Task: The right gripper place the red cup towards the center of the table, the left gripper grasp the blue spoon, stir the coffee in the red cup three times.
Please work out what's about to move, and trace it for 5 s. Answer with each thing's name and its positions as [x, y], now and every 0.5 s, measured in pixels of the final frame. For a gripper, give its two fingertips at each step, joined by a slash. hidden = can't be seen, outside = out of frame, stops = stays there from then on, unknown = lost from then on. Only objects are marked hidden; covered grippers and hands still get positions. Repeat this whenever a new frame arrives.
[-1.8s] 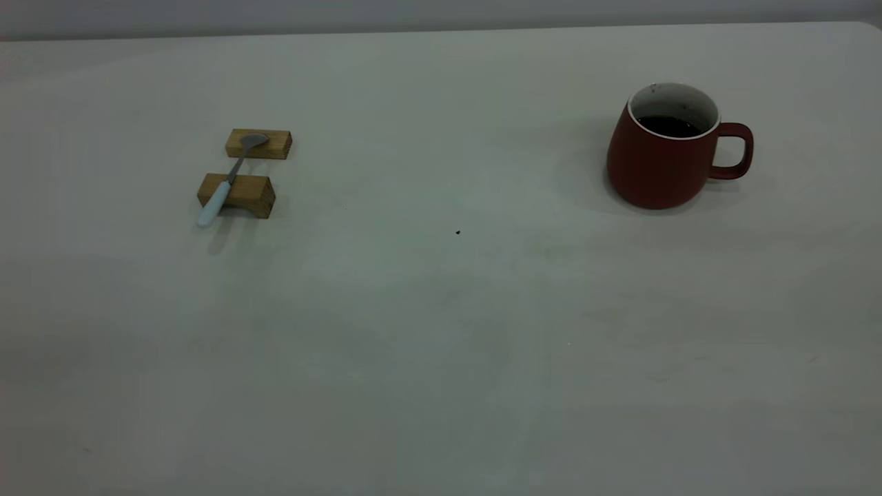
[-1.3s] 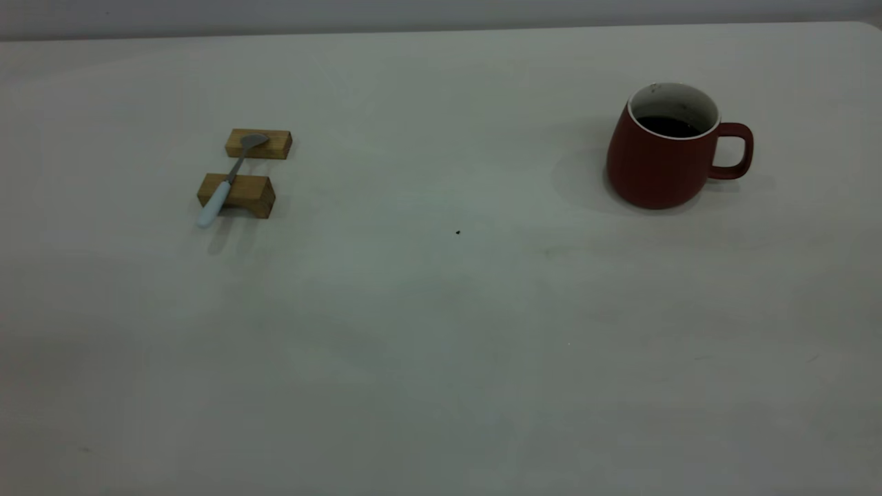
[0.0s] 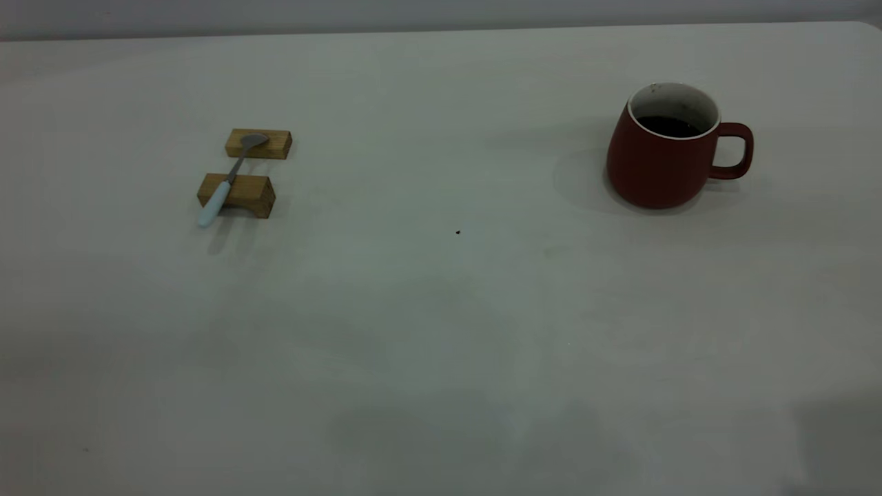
red cup: [671, 146] [671, 146] [671, 146] [671, 146] [634, 139] [579, 136] [458, 149] stops
robot's right gripper: outside [820, 90]/[879, 71] [778, 145]/[788, 98] [743, 152]/[749, 108] [721, 166]/[727, 128] [618, 161]/[623, 123] [501, 167]/[506, 127] [505, 125]/[513, 88] outside outside outside

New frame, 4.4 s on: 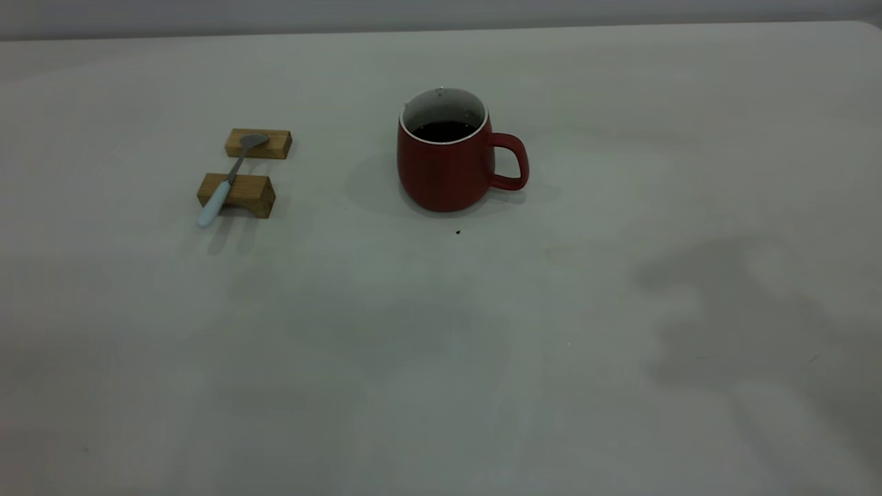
robot's left gripper: outside outside outside outside outside outside outside outside [55, 165]/[111, 164] [155, 188]/[204, 187] [170, 227]/[218, 226]

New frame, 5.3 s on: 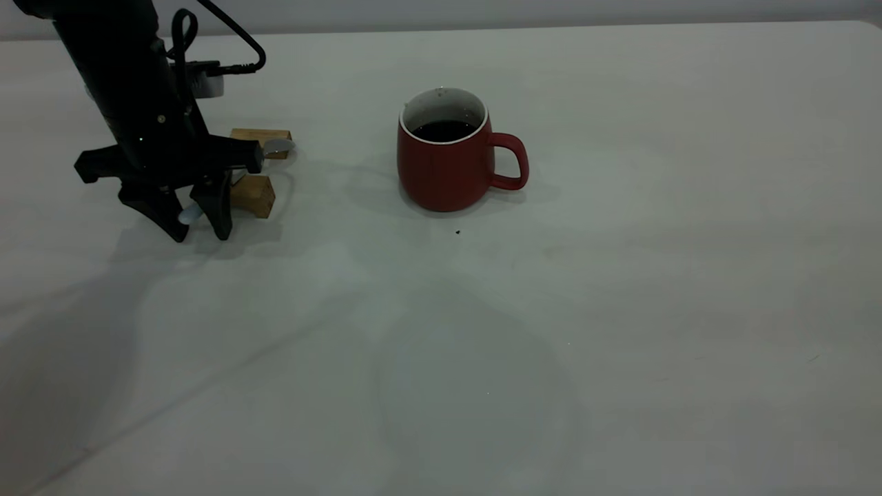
blue-handled spoon: [234, 180] [234, 180] [230, 177] [219, 170] [275, 53] hidden [426, 8] [432, 32] [445, 77] [456, 82] [482, 95]
robot's left gripper: [183, 234]/[227, 233] [188, 232]/[228, 232] [193, 224]/[232, 225] [204, 220]/[217, 221] [278, 92]/[291, 83] outside outside outside [520, 77]/[515, 68] [508, 39]/[503, 31] [500, 80]/[496, 73]

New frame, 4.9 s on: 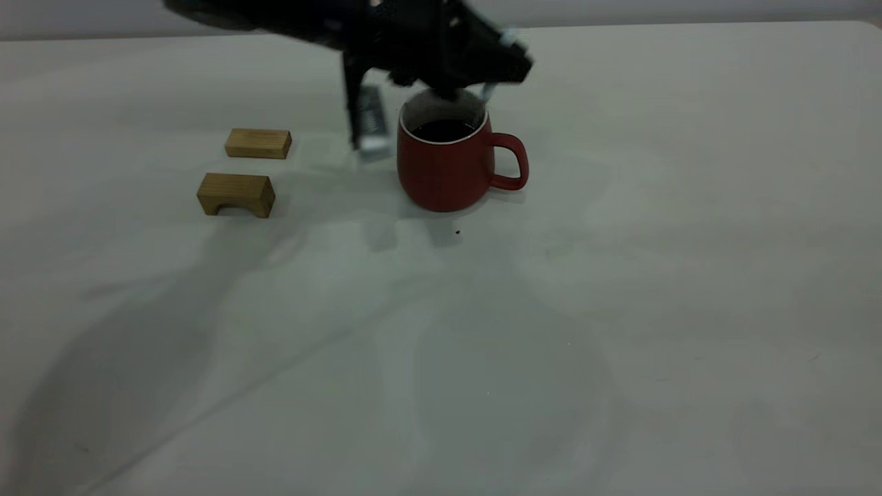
blue-handled spoon: [484, 101] [478, 77] [453, 91] [431, 109] [427, 121] [427, 113] stops
robot's left gripper: [529, 72]/[526, 64] [509, 38]/[504, 30] [477, 86]/[475, 79] [456, 80]/[455, 74] [452, 103]/[453, 77] [447, 25]/outside outside outside outside outside outside

